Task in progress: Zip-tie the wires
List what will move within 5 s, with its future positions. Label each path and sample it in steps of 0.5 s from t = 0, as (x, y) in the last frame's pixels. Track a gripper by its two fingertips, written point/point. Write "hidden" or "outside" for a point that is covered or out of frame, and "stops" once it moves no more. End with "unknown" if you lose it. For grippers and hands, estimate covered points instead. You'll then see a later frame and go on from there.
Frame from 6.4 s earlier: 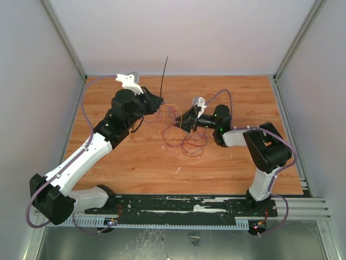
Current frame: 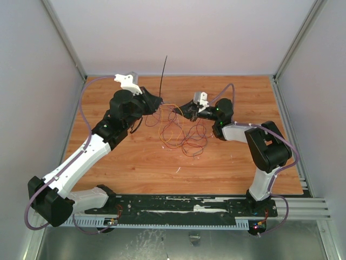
black zip tie: (162, 79) (162, 79) (161, 80) (161, 80) (161, 81) (161, 82) (161, 82) (164, 87) (166, 88) (166, 85) (163, 80)
left gripper: (163, 99)/(162, 101) (162, 100)/(162, 102) (162, 100)/(162, 102) (162, 101)/(161, 103) (162, 101)/(161, 103) (161, 102)/(161, 104) (161, 102)/(161, 104) (163, 107)/(163, 109) (165, 108)/(164, 111) (166, 106)/(165, 109) (167, 104)/(166, 106)
right gripper: (173, 109)/(172, 111) (176, 108)/(175, 111) (178, 107)/(177, 110) (181, 105)/(179, 110) (184, 104)/(181, 109) (186, 103)/(183, 109) (189, 101)/(185, 108) (177, 99)/(176, 102) (167, 99)/(167, 101) (161, 99)/(161, 101) (160, 94)/(160, 96)

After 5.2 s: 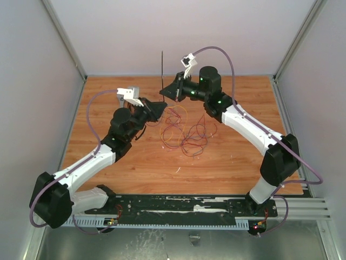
black zip tie: (162, 77) (163, 77) (164, 77) (165, 76) (165, 76) (166, 75) (167, 75) (168, 75) stops
left gripper: (167, 103)/(167, 105) (168, 102)/(167, 105) (169, 102)/(168, 104) (170, 101)/(169, 103) (171, 101)/(170, 103) (172, 100)/(171, 102) (172, 100)/(172, 102) (173, 99)/(173, 101) (174, 99)/(174, 101) stops
right gripper: (159, 92)/(160, 93) (160, 91)/(161, 93) (161, 91)/(161, 92) (162, 90)/(162, 92) (162, 90)/(163, 92) (163, 89)/(164, 91) (164, 89)/(164, 91) (165, 88)/(165, 90) stops

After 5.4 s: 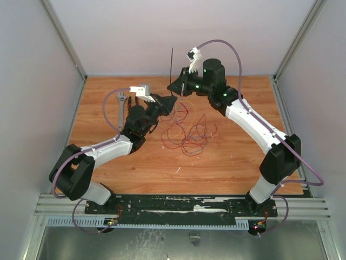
black zip tie: (171, 73) (177, 92) (185, 87) (181, 81) hidden (184, 89) stops
left gripper: (177, 97)/(177, 99) (179, 114)/(179, 116) (186, 106)/(187, 108) (183, 97)/(185, 99) (179, 88)/(184, 97) (161, 81)/(169, 95) (123, 105)/(142, 103) (96, 128)/(124, 115) (88, 137)/(116, 123) (90, 137)/(117, 125) (91, 136)/(119, 127)
right gripper: (168, 87)/(168, 89) (188, 81)/(192, 86) (219, 90)/(228, 101) (222, 93)/(233, 105) (226, 95)/(235, 108) (232, 107)/(237, 120) (239, 123)/(237, 136) (239, 126)/(236, 140) stops

